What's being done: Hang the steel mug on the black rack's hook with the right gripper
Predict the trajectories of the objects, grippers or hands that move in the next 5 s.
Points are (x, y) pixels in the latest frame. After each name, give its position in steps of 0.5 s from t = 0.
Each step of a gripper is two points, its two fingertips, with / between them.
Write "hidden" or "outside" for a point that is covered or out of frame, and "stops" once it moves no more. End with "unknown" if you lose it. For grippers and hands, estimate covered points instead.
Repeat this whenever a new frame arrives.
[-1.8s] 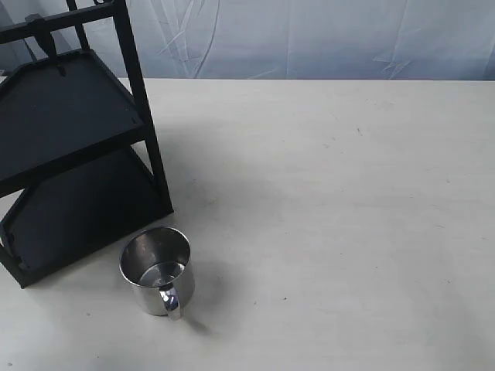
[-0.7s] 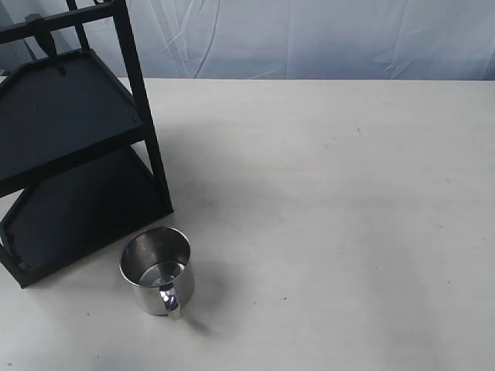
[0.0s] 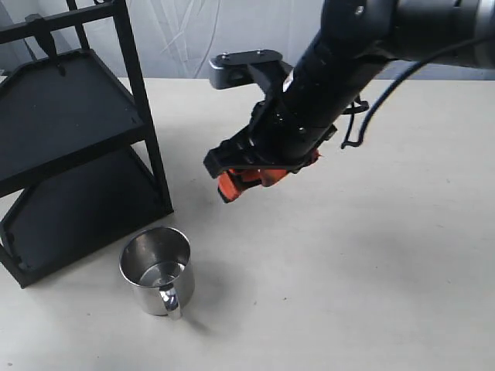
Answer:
steel mug: (158, 271) (158, 271) (160, 278) (166, 279) (183, 259) (201, 238) (136, 249) (117, 206) (189, 78) (225, 14) (228, 5)
robot's right gripper: (222, 195)/(263, 179) (167, 248)/(203, 228) (172, 255)/(188, 248) (185, 269)/(187, 268) (156, 293)/(158, 292) (206, 227)/(209, 226) (160, 247)/(163, 246) (109, 164)/(110, 162) (264, 10)/(267, 9) outside (275, 29)/(277, 31)

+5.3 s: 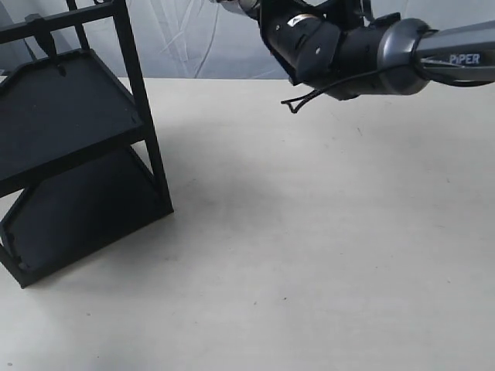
steel mug: (230, 0) hidden hidden hidden hidden (145, 0) (145, 1) (143, 5) (128, 16) (122, 25) (122, 33)
robot's right gripper: (265, 13)/(266, 16) outside outside outside (155, 1)/(156, 4) (155, 8)/(156, 10) (154, 16)/(155, 18) (153, 18)/(155, 22) (144, 35)/(155, 51) (142, 38)/(154, 54) (136, 42)/(161, 73)

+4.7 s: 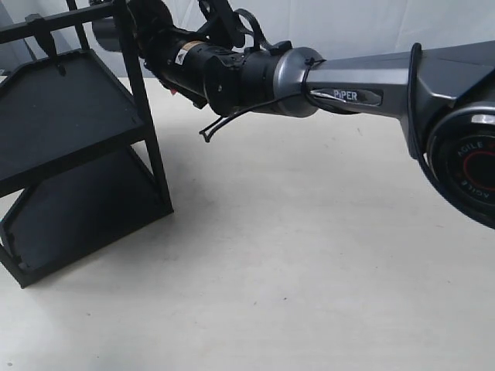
steel mug: (121, 29) (123, 36) (125, 43) (126, 47) stops
robot's right gripper: (140, 37)/(156, 58) (135, 39)/(160, 70) (130, 30)/(163, 59) (138, 15)/(178, 40) (193, 8)/(240, 17) (305, 82)/(340, 77) (403, 134)/(404, 134) (407, 142)/(408, 142) outside outside outside

